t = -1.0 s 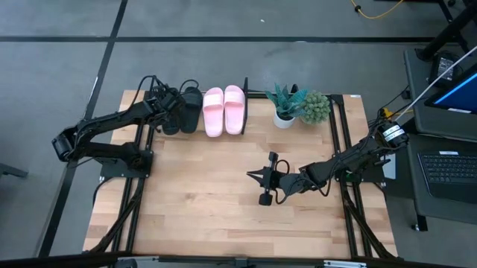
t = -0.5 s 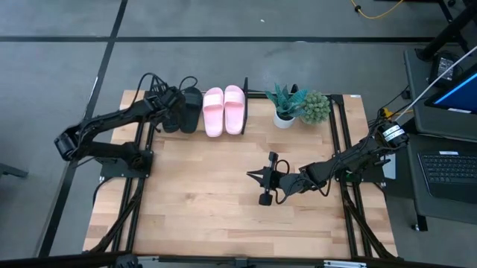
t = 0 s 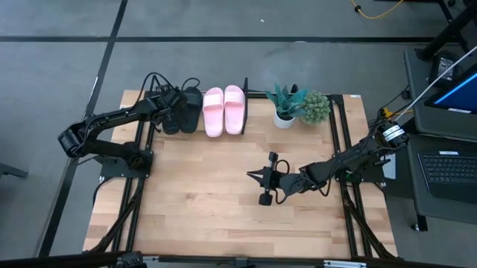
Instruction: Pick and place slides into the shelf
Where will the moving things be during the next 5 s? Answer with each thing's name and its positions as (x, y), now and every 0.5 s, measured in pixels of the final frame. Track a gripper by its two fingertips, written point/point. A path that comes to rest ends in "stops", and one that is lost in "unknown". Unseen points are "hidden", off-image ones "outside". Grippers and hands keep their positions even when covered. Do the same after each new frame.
robot's left gripper: (171, 103)/(171, 103) (175, 104)/(175, 107) (172, 101)/(173, 106) (173, 103)/(174, 107) (181, 109)/(183, 113) (185, 128)/(185, 128) (184, 145)/(184, 145) (176, 154)/(176, 154) (182, 166)/(182, 166) (184, 167)/(184, 167) (185, 170)/(185, 170)
robot's right gripper: (247, 174)/(248, 173) (247, 174)/(248, 173) (247, 174)/(248, 173) (247, 174)/(248, 173) (247, 174)/(247, 173) (245, 176)/(245, 175) (258, 170)/(258, 170) (263, 169)/(263, 168) (274, 164)/(274, 163) (286, 166)/(286, 165) (294, 164)/(294, 163)

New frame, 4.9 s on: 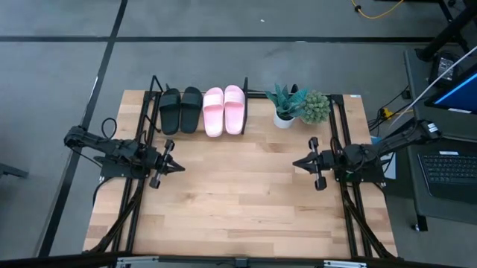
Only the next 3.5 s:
robot's right gripper: (293, 164)/(293, 163) (294, 165)/(294, 164) (294, 162)/(293, 161) (295, 159)/(294, 158) (299, 150)/(299, 149) stops

